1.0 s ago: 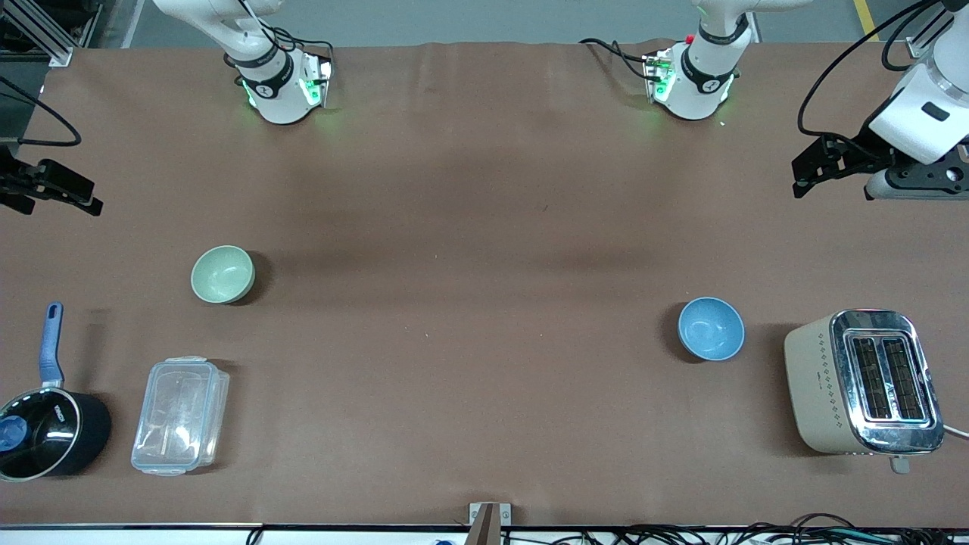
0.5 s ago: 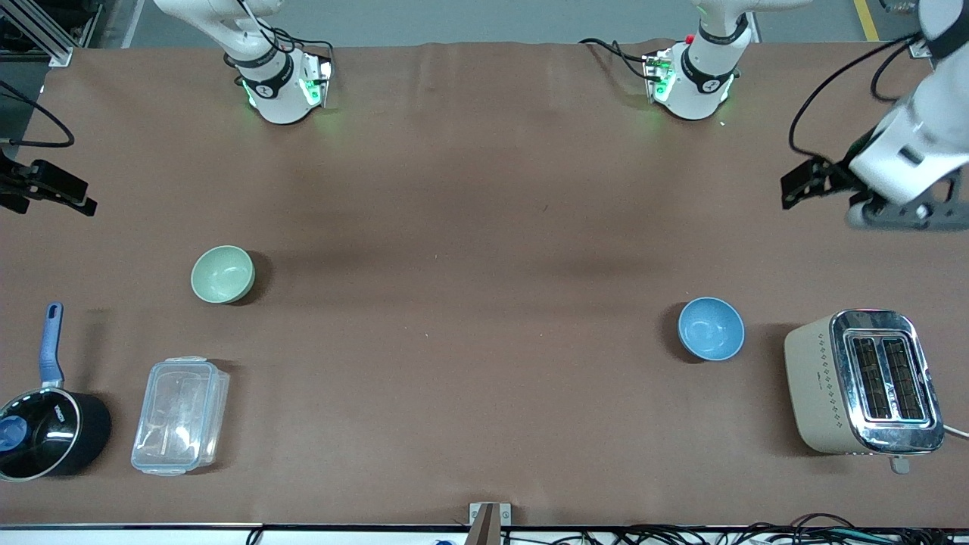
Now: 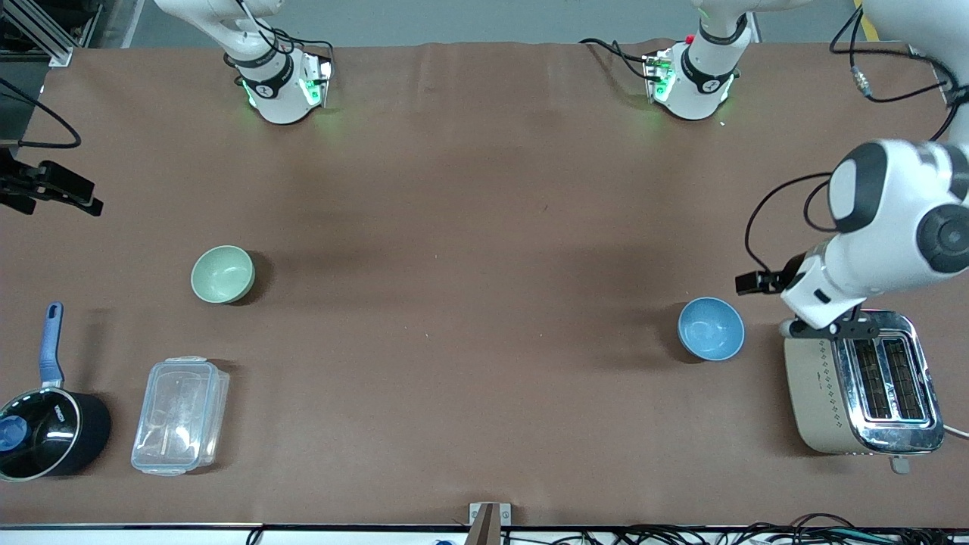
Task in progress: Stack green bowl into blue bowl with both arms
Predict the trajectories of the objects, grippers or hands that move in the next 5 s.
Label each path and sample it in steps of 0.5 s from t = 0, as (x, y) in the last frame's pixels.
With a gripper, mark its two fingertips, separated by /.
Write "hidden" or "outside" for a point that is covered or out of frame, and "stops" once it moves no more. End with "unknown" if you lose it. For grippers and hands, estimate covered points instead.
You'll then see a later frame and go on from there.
green bowl: (223, 274) (223, 274) (223, 274) (223, 274) (223, 274) (218, 269) (221, 269) (288, 271) (372, 273) (446, 274) (455, 272)
blue bowl: (710, 329) (710, 329) (710, 329) (701, 329) (673, 334) (554, 302) (473, 281) (457, 276) (457, 275) (457, 274) hidden
robot's left gripper: (741, 292)/(789, 292) (725, 323)/(767, 321) (712, 332)/(748, 331) (723, 333)/(730, 332) (699, 332)/(701, 331) (582, 300)/(584, 300) (484, 269)/(486, 269) (474, 277)/(492, 272) (569, 345)/(611, 331) (710, 328)/(763, 313) (802, 239)/(867, 231)
robot's right gripper: (35, 204)/(97, 206) (119, 261)/(169, 257) (153, 270)/(195, 265) (175, 274)/(211, 271) (190, 273)/(204, 272) (192, 270)/(194, 270) (179, 268)/(182, 268) (264, 266)/(267, 267) (369, 257)/(371, 257) (417, 268)/(420, 268) (423, 265)/(426, 266)

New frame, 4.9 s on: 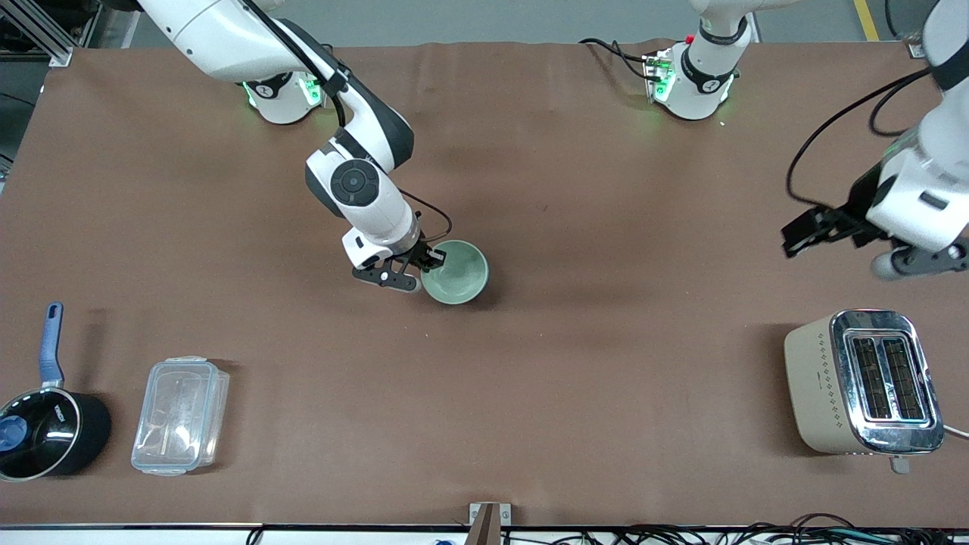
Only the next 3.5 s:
robot's left gripper: (787, 253)/(849, 244) (867, 175)/(937, 173) (857, 164)/(927, 164) (851, 168)/(920, 168) (847, 173)/(917, 174) (837, 176)/(904, 178) (834, 178)/(901, 181) (828, 180)/(895, 183)
robot's right gripper: (423, 266)/(425, 267) (424, 263)/(426, 263) (427, 263)/(429, 264) (415, 263)/(435, 267) (359, 260)/(404, 273) (140, 255)/(197, 270) (9, 197)/(74, 206) (14, 199)/(79, 206)

